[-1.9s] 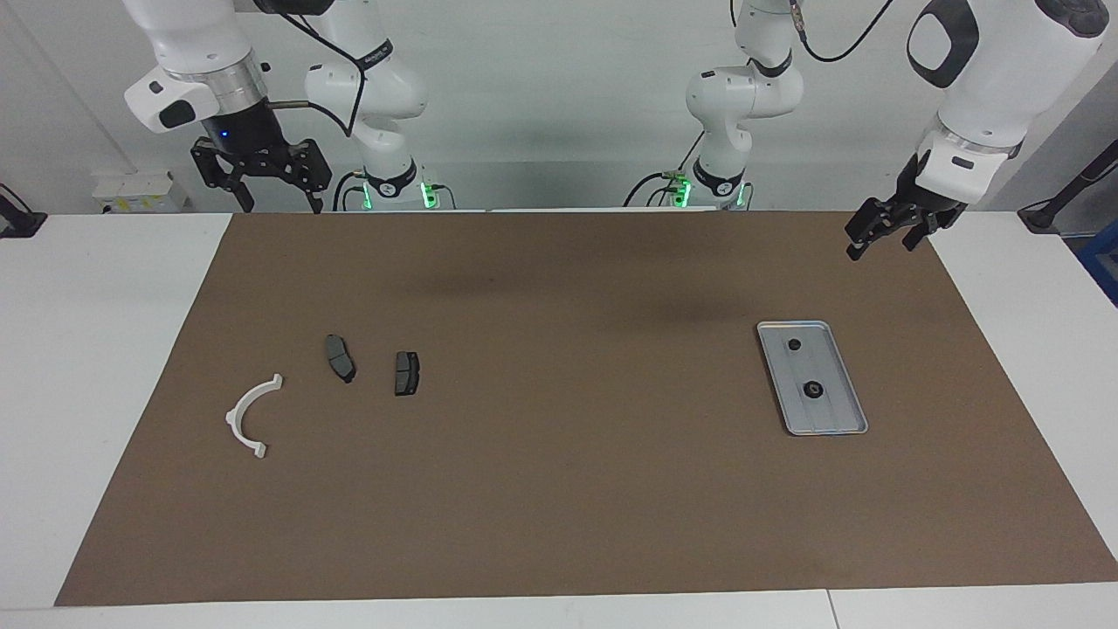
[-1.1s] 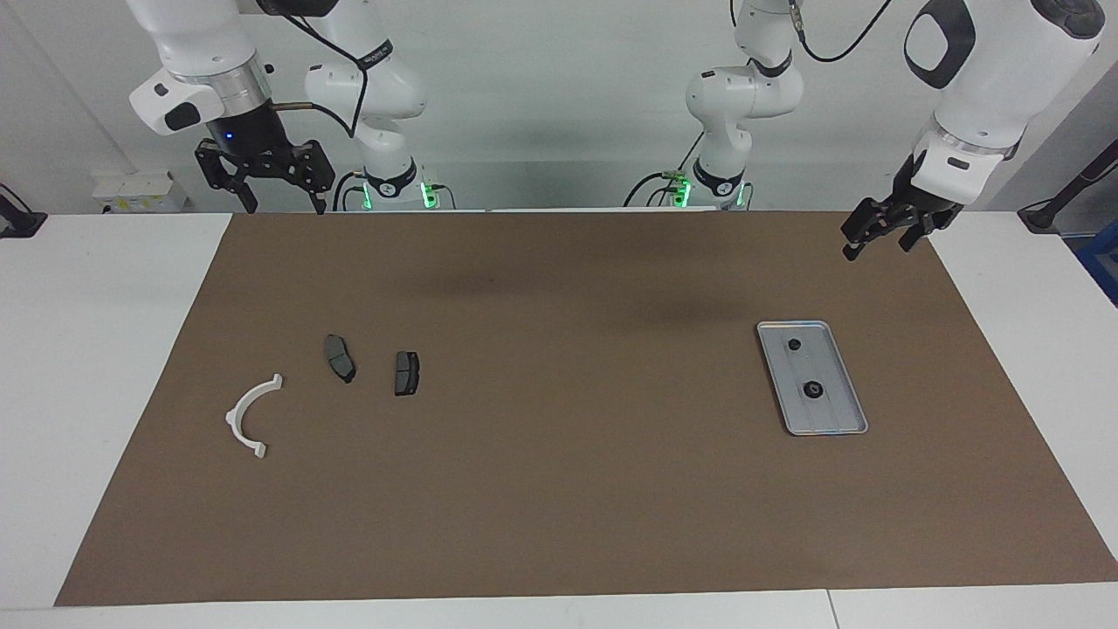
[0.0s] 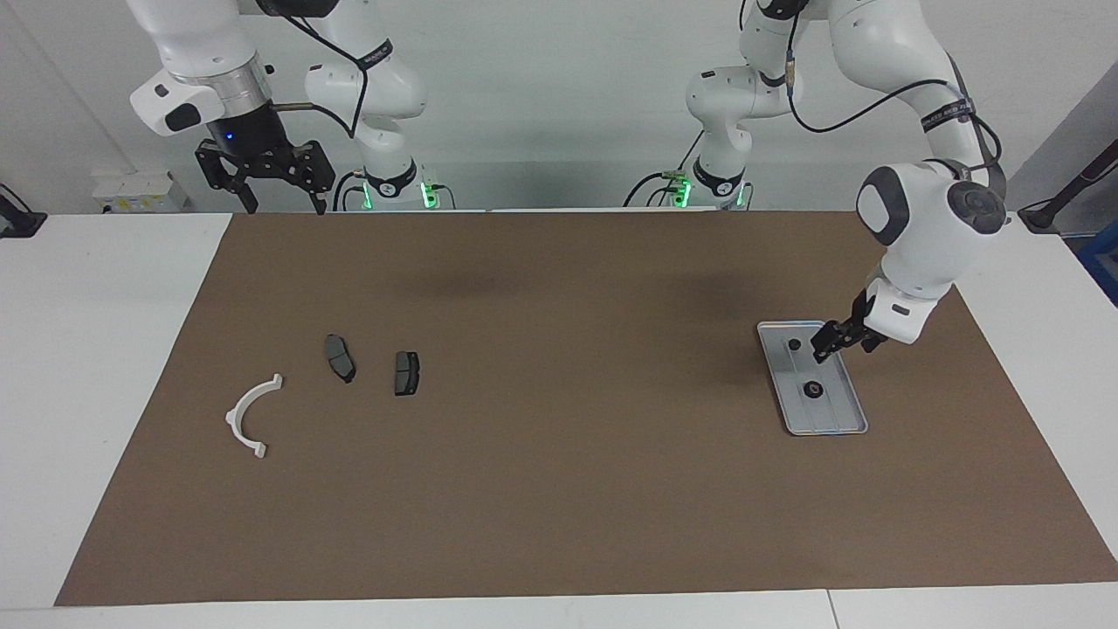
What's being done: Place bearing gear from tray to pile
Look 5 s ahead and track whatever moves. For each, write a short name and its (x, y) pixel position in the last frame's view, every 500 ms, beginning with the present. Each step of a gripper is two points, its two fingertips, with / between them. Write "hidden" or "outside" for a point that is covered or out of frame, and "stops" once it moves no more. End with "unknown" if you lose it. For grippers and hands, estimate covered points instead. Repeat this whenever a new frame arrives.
larger black bearing gear: (812, 388) (812, 388) (812, 388) (812, 388) (809, 388) (774, 385) (666, 381) (612, 376) stops
robot's left gripper: (822, 359)/(866, 348) (805, 389)/(847, 379) (806, 392)/(835, 384) (804, 394)/(830, 387) (807, 395)/(825, 390) (776, 393)/(791, 387) (640, 392)/(654, 384) (608, 385)/(622, 377) (609, 384)/(623, 376) (630, 385)/(660, 367) (760, 365)/(800, 352)
robot's right gripper: (256, 209)/(319, 210) (256, 209)/(319, 210) (256, 209)/(319, 211) (256, 210)/(320, 210) (253, 212)/(318, 209) (254, 212)/(319, 209) (266, 214)/(331, 210) (271, 215)/(334, 214) (277, 213)/(339, 215) (280, 215)/(341, 217) (324, 209)/(382, 217)

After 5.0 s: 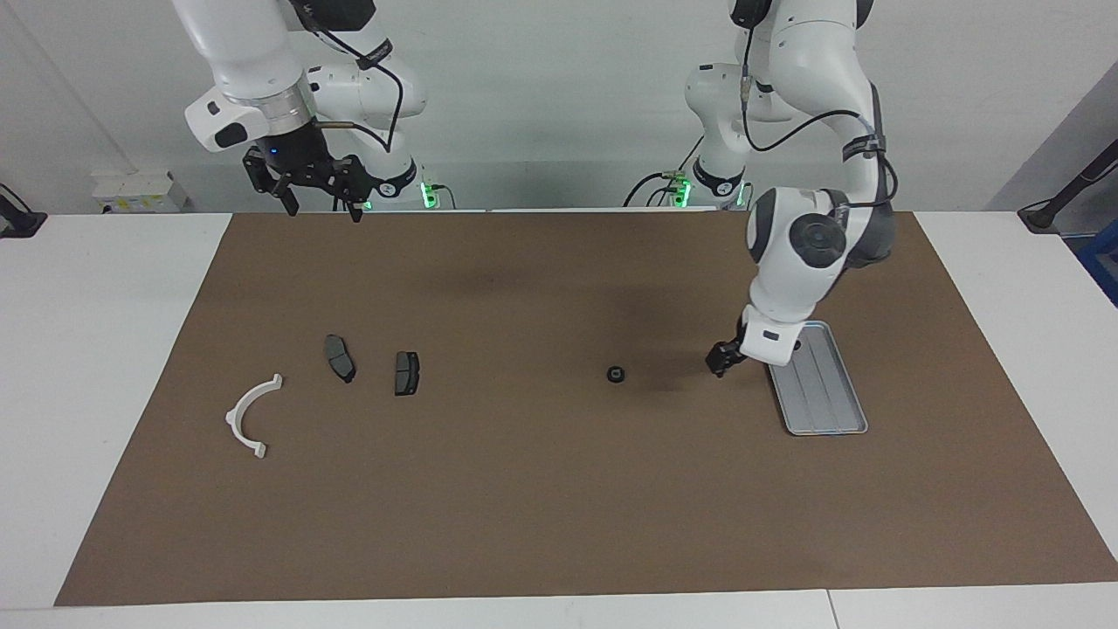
larger black bearing gear: (615, 374) (615, 374) (615, 374) (615, 374) (615, 374) (615, 374) (615, 374) (618, 375) (611, 381) (535, 374) (407, 394)
smaller black bearing gear: (793, 344) (793, 344) (793, 344) (793, 344) (793, 344) (793, 344) (793, 344) (791, 344) (784, 345) (742, 353) (651, 375)
robot's left gripper: (768, 362)/(808, 350) (778, 343)/(808, 338) (796, 340)/(818, 336) (788, 346)/(810, 342) (785, 345)/(805, 341) (785, 347)/(802, 343) (789, 347)/(799, 344) (792, 347)/(803, 344) (789, 347)/(799, 344) (755, 354)/(765, 350) (628, 381)/(637, 376)
robot's right gripper: (332, 209)/(390, 217) (430, 232)/(481, 246) (534, 287)/(580, 305) (576, 340)/(618, 361) (588, 359)/(630, 379) (598, 358)/(636, 376) (602, 362)/(637, 377) (609, 368)/(634, 379) (613, 375)/(629, 382) (541, 377)/(559, 383) (381, 381)/(404, 380)

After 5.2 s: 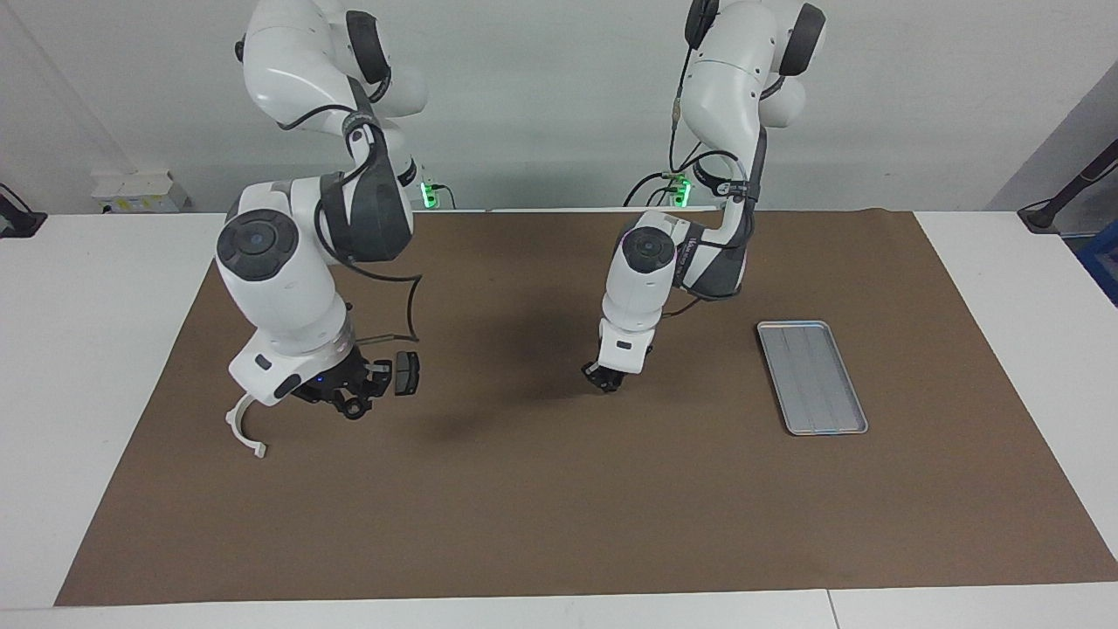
larger black bearing gear: (355, 409) (356, 450) (339, 470) stops
robot's left gripper: (606, 391)/(616, 386) (607, 390)/(617, 385) (711, 376)/(747, 350) (821, 303)/(862, 280) (825, 300)/(867, 278) (818, 284)/(862, 264) stops
robot's right gripper: (344, 407)/(367, 405) (347, 449)/(367, 447) (329, 469)/(349, 467) (321, 471)/(360, 465) (374, 400)/(430, 401) (515, 331)/(565, 346) (569, 337)/(614, 352) (583, 359)/(628, 374) (591, 377)/(635, 391) (596, 384)/(627, 395) (607, 389)/(618, 393)

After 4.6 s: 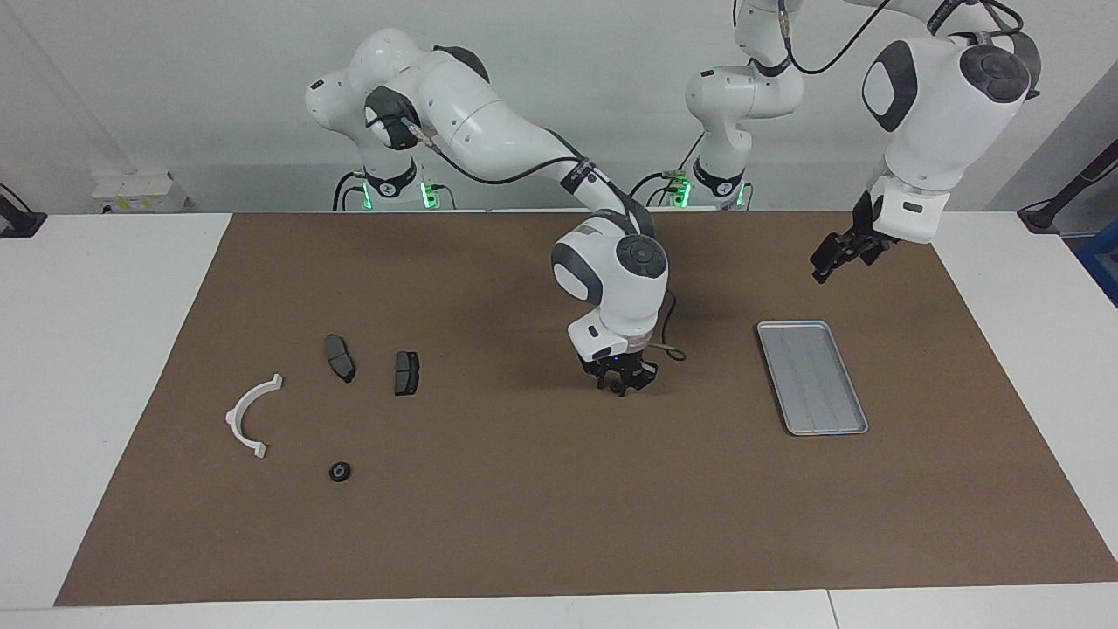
smaller black bearing gear: (617, 386) (613, 388) (524, 400) (422, 448) (396, 466) stops
robot's right gripper: (601, 387)/(623, 394) (606, 389)/(617, 393) (514, 402)/(528, 405) (412, 451)/(426, 451) (389, 470)/(402, 469) (385, 468)/(410, 466) (367, 462)/(421, 459) (340, 437)/(398, 432) (284, 382)/(347, 377) (257, 295)/(324, 289) (243, 221)/(311, 217)

